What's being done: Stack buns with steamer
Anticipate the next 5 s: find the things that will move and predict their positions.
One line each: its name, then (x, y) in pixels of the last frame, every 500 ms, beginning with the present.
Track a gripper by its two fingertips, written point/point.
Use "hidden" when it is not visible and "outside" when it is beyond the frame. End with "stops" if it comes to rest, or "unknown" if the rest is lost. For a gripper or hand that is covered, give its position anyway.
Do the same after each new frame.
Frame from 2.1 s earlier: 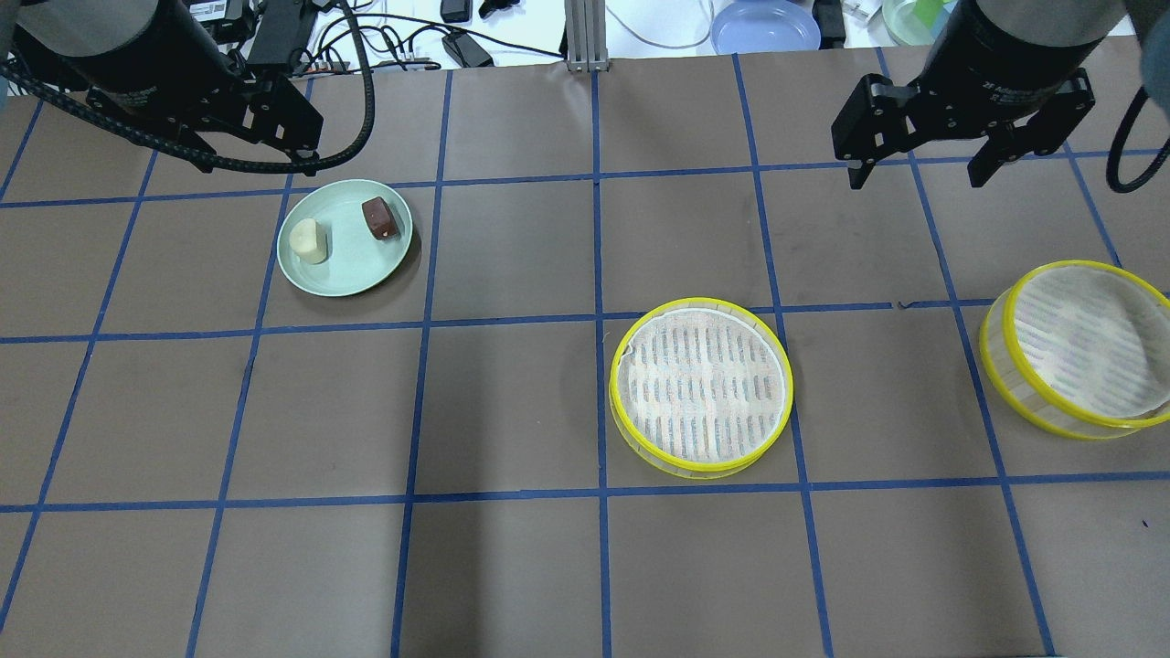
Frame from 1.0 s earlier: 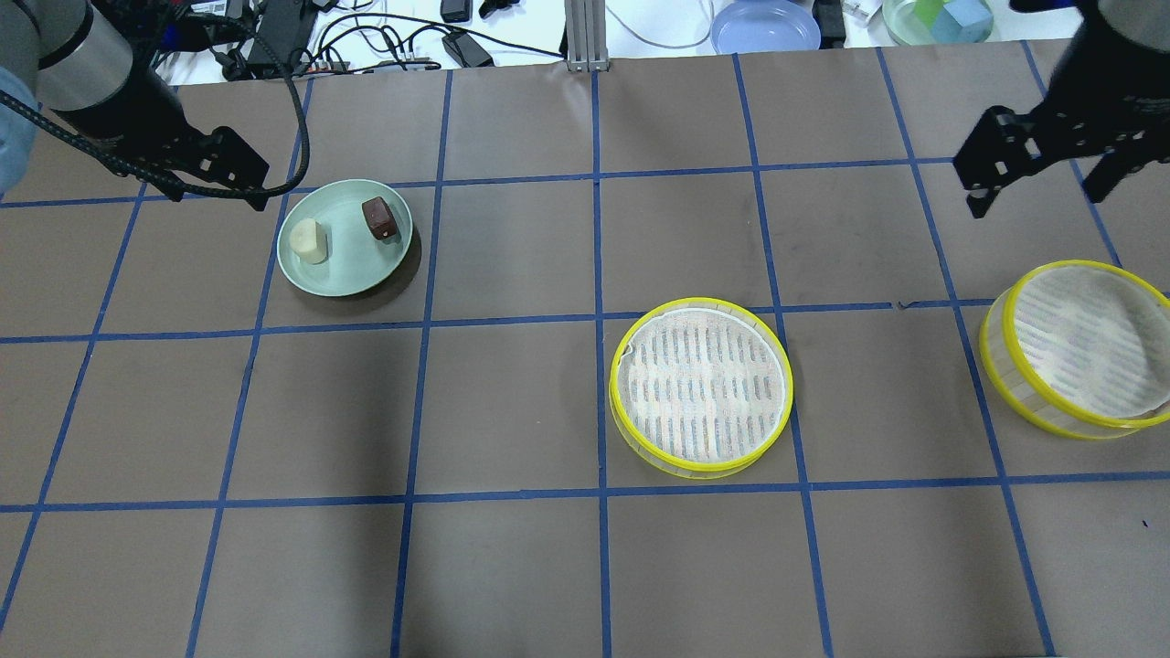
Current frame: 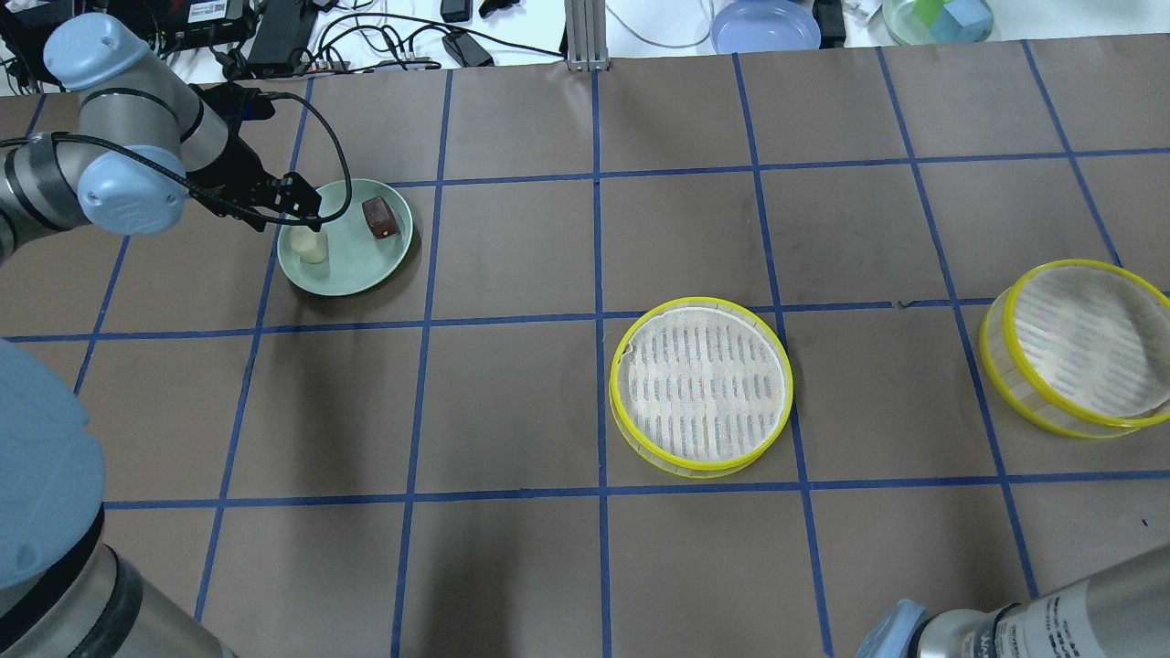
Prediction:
white bun: (309, 241) (312, 235) (314, 228) (362, 227) (544, 241) (672, 314) (688, 386) (698, 405) (717, 404) (722, 404) hidden
yellow-rimmed steamer tray: (1080, 349) (1085, 342) (1090, 336) (1094, 324) (1097, 295) (1076, 277) (1061, 274) (989, 275) (884, 277) (778, 309) (730, 341)
robot's left gripper: (264, 225)/(316, 224) (288, 246)/(326, 246) (290, 252)/(299, 253) (346, 219)/(351, 219) (534, 224)/(538, 223) (672, 327)/(676, 325) (682, 399)/(687, 397) (642, 378)/(696, 361) (489, 261)/(560, 248) (351, 221)/(419, 216) (348, 213)/(408, 207)
robot's right gripper: outside (1148, 315)/outside (1159, 322)/(1168, 320) outside outside outside outside (1155, 248)/(1164, 247) (994, 258)/(1002, 258) (850, 295)/(858, 295) (811, 333)/(818, 332)

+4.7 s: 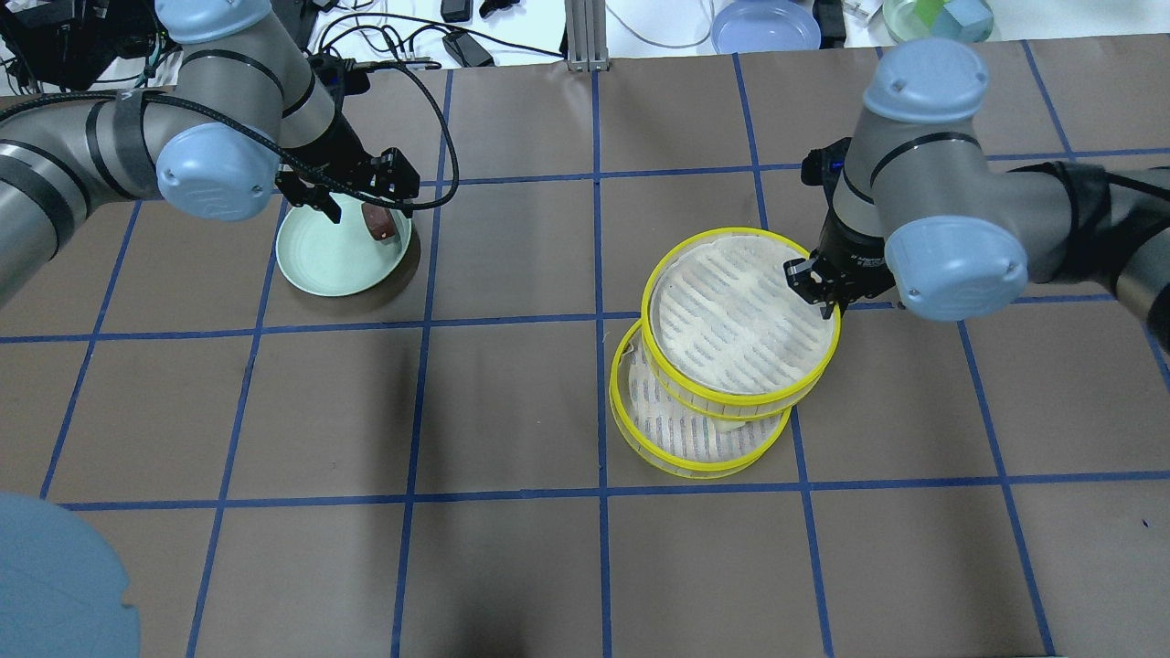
brown bun: (378, 218) (378, 218) (378, 218) (378, 218) (433, 231) (489, 245) (545, 259) (674, 338) (721, 396) (720, 415) (718, 420)
yellow-rimmed steamer tray: (740, 324) (724, 350) (714, 357) (704, 362) (707, 364) stops
robot's left gripper: (342, 216)/(408, 211) (345, 215)/(403, 208) (338, 229)/(390, 221) (358, 235)/(386, 230) (365, 229)/(375, 227) (396, 235)/(406, 232) (537, 268)/(546, 264) (674, 349)/(684, 343) (719, 409)/(734, 402) (626, 351)/(701, 322) (459, 239)/(544, 232)
robot's right gripper: (827, 312)/(835, 311) (808, 336)/(815, 335) (803, 347)/(810, 346) (787, 341)/(794, 340) (789, 343)/(796, 342) (796, 349)/(803, 348) (789, 356)/(817, 349) (786, 295)/(867, 276) (824, 176)/(928, 154) (818, 150)/(931, 143) (805, 139)/(918, 148)

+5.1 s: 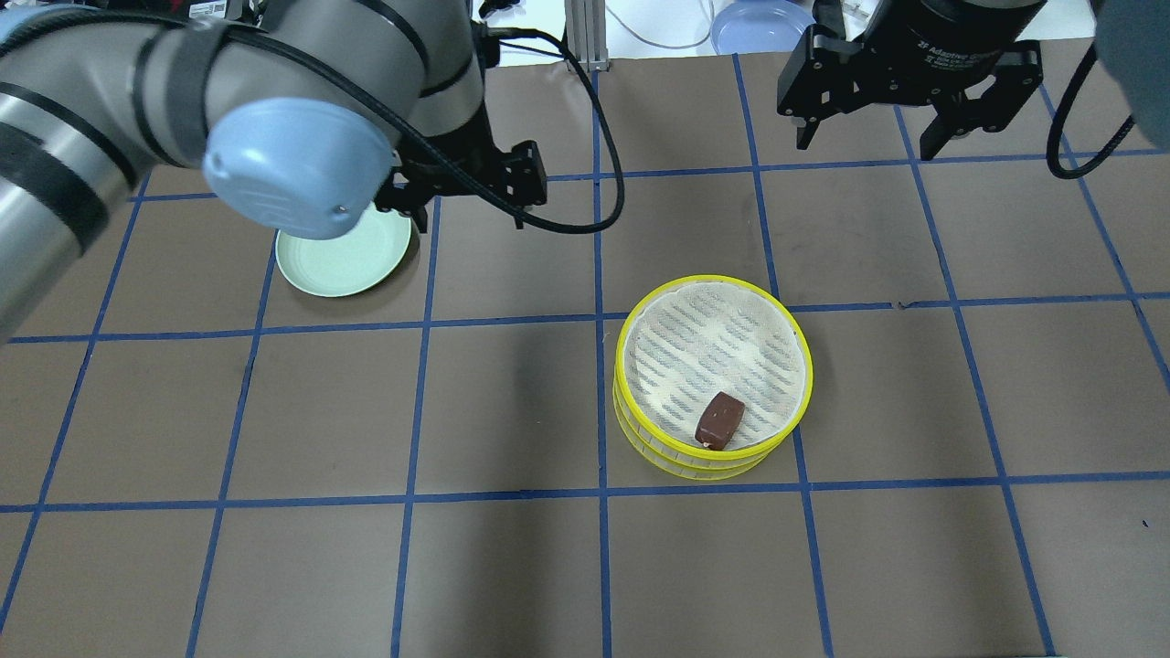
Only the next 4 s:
robot's left gripper: (427, 226)/(515, 221) (301, 200)/(403, 198) (239, 205)/(342, 201) (241, 218)/(341, 215) stops

